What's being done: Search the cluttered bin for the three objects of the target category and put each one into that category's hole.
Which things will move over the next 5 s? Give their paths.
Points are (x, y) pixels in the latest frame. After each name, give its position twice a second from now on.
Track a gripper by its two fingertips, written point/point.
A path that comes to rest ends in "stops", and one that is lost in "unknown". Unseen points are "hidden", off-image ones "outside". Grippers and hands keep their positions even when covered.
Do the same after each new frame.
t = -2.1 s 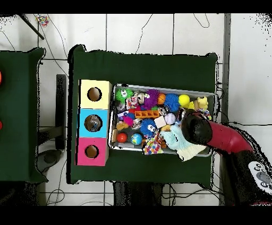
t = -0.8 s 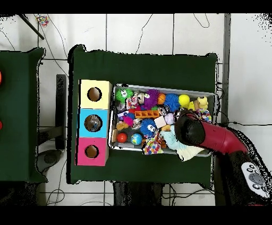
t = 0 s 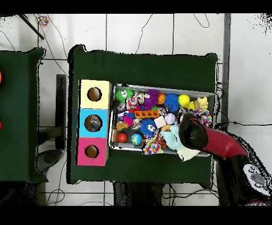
gripper: (185, 114)/(194, 114) (180, 110)/(188, 111) (179, 113)/(187, 114) (184, 117)/(190, 121) (183, 120)/(189, 126) (186, 124)/(191, 130) (185, 124)/(191, 130) (182, 124)/(187, 130) (178, 123)/(184, 130) (186, 126)/(191, 133) (191, 130)/(194, 135)

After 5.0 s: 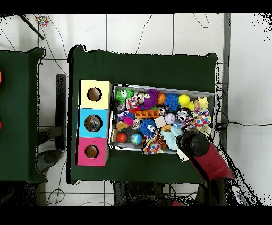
clear capsule with blue toy: (177, 127) (177, 127) (178, 126) (180, 121) (181, 121) (181, 120) (182, 118) hidden hidden hidden hidden
gripper: (191, 130)/(194, 135) (192, 133)/(192, 133) (190, 132)/(191, 134) (190, 130)/(194, 137) (191, 129)/(196, 136) (194, 124)/(198, 131) (187, 123)/(193, 131) (185, 117)/(191, 124) (189, 117)/(195, 124) (188, 117)/(193, 123) (184, 115)/(190, 121)

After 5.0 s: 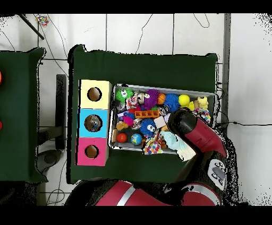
gripper: (184, 116)/(190, 122) (185, 114)/(191, 120) (187, 114)/(193, 121) (194, 114)/(199, 121) (192, 116)/(197, 123) (189, 119)/(194, 125) (185, 121)/(190, 127) (183, 121)/(188, 127) (183, 123)/(188, 129) (184, 126)/(185, 128) (185, 125)/(186, 127)

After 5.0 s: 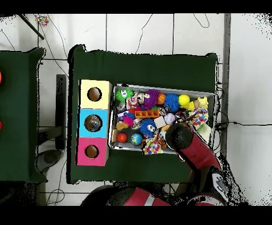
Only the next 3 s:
gripper: (185, 125)/(187, 127) (188, 125)/(189, 127) (182, 120)/(183, 122) (166, 116)/(167, 117) (158, 112)/(160, 114) (150, 113)/(152, 115) (148, 117)/(150, 118)

